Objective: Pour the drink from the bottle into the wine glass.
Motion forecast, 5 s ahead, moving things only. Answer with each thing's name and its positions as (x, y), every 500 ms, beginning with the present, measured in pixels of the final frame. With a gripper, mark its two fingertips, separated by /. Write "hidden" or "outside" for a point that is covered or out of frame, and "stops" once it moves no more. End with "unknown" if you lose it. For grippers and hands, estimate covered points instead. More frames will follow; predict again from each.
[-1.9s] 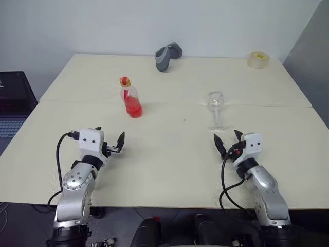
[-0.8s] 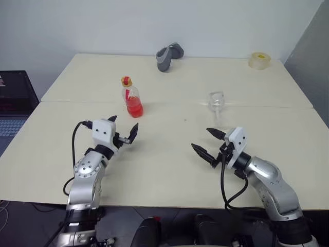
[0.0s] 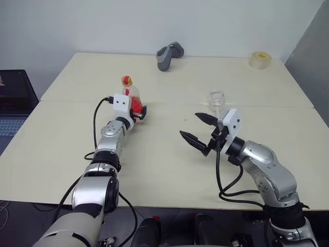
plastic bottle of red drink: (132, 99) (134, 99) (161, 111) (181, 137) (183, 139) (185, 141) (186, 139) (186, 135) (185, 133) (186, 138) (185, 134)
yellow and red bottle cap: (126, 81) (129, 81) (158, 93) (186, 121) (188, 123) (190, 125) (191, 123) (190, 119) (189, 116) (191, 123) (189, 119)
left gripper: (125, 102)/(145, 105) (127, 99)/(143, 101) (156, 105)/(171, 113) (183, 134)/(189, 146) (185, 135)/(191, 148) (187, 137)/(192, 149) (188, 135)/(193, 147) (187, 131)/(193, 142) (186, 128)/(193, 139) (187, 134)/(193, 146) (184, 129)/(191, 141)
right gripper: (179, 131)/(195, 114) (179, 130)/(195, 113) (179, 134)/(194, 114) (176, 128)/(191, 108) (181, 129)/(190, 112) (185, 131)/(188, 117) (189, 129)/(191, 114) (185, 123)/(195, 111) (184, 118)/(193, 111) (190, 126)/(192, 117) (194, 124)/(203, 106)

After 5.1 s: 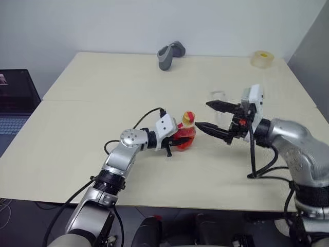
yellow and red bottle cap: (189, 117) (189, 113) (189, 113) (189, 114) (189, 114) (189, 115) (189, 115) (189, 114) (189, 114) (192, 113) (193, 112)
right gripper: (195, 123)/(206, 103) (180, 111)/(199, 96) (178, 111)/(197, 96) (175, 112)/(194, 95) (183, 114)/(200, 98) (198, 121)/(215, 105) (190, 118)/(204, 105) (185, 116)/(195, 107) (183, 113)/(190, 107) (186, 111)/(193, 106) (187, 112)/(193, 105)

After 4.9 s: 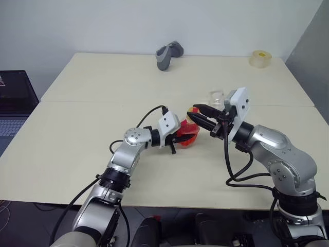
plastic bottle of red drink: (189, 129) (186, 129) (185, 130) (188, 131) (180, 128) (134, 109) (122, 105) (120, 105) stops
yellow and red bottle cap: (193, 112) (193, 110) (214, 128) (233, 143) (237, 146) hidden hidden hidden (236, 146) stops
left gripper: (188, 124)/(196, 135) (185, 124)/(192, 134) (183, 125)/(190, 136) (187, 127)/(195, 138) (178, 123)/(187, 134) (127, 108)/(141, 112) (117, 108)/(134, 113) (120, 113)/(139, 120) (131, 115)/(151, 126) (155, 112)/(170, 127) (161, 110)/(176, 126)
right gripper: (187, 113)/(193, 105) (187, 110)/(193, 103) (208, 130)/(213, 122) (226, 144)/(234, 138) (232, 150)/(245, 139) (184, 143)/(195, 123) (179, 133)/(190, 115) (188, 123)/(201, 109) (199, 107)/(215, 98) (212, 105)/(223, 101) (213, 111)/(220, 108)

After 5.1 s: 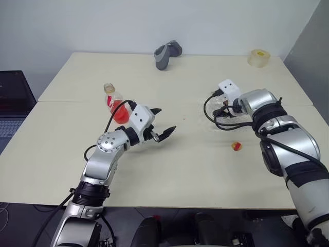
clear wine glass: (215, 109) (207, 110) (191, 105) (179, 100) (185, 107) (186, 113) (191, 119) (195, 123) stops
left gripper: (161, 109)/(176, 126) (161, 110)/(176, 127) (151, 109)/(166, 125) (143, 106)/(159, 122) (147, 110)/(160, 126) (149, 115)/(162, 133) (153, 122)/(164, 140) (160, 128)/(168, 150) (157, 121)/(166, 145) (157, 117)/(167, 140) (157, 117)/(167, 141)
right gripper: (213, 113)/(220, 109) (214, 111)/(218, 108) (193, 110)/(198, 108) (177, 109)/(182, 107) (181, 116)/(187, 115) (184, 122)/(190, 121) (187, 129)/(194, 128) (189, 133)/(196, 132) (186, 149)/(199, 137) (185, 149)/(199, 137) (184, 137)/(197, 134)

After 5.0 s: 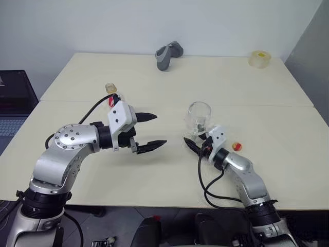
plastic bottle of red drink: (119, 104) (119, 104) (119, 104) (119, 104) (119, 104) (119, 104) (119, 104) (119, 104) (119, 104) (119, 106) (135, 83)
clear wine glass: (197, 125) (184, 114) (163, 112) stops
left gripper: (157, 117)/(167, 141) (148, 119)/(158, 143) (142, 118)/(154, 141) (131, 114)/(145, 133) (122, 116)/(140, 131) (110, 120)/(132, 130) (100, 123)/(124, 130) (102, 115)/(125, 120) (111, 106)/(132, 110) (112, 103)/(127, 106) (130, 80)/(143, 86)
right gripper: (184, 137)/(197, 134) (173, 126)/(177, 123) (157, 123)/(162, 122) (157, 131)/(170, 119) (166, 135)/(179, 121) (176, 139)/(189, 122) (183, 140)/(197, 122) (183, 138)/(197, 119) (183, 135)/(197, 116) (184, 132)/(199, 114) (174, 121)/(191, 100)

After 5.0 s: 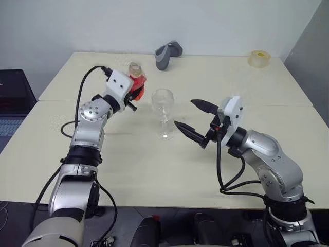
plastic bottle of red drink: (135, 83) (141, 79) (142, 74) (143, 70) (142, 67) (142, 67) (142, 66) (143, 71) (132, 82) (118, 98) (113, 104)
left gripper: (130, 80)/(143, 86) (137, 72)/(142, 85) (144, 65)/(139, 80) (145, 60)/(138, 75) (145, 55)/(137, 72) (144, 55)/(137, 72) (144, 54)/(136, 71) (146, 60)/(141, 76) (131, 74)/(137, 85) (113, 95)/(125, 100) (104, 103)/(124, 106)
right gripper: (174, 121)/(191, 100) (166, 113)/(184, 96) (162, 114)/(180, 97) (161, 114)/(179, 97) (160, 114)/(179, 97) (160, 114)/(179, 97) (160, 114)/(178, 98) (160, 115)/(178, 98) (160, 126)/(176, 106) (160, 140)/(172, 117) (159, 146)/(170, 122)

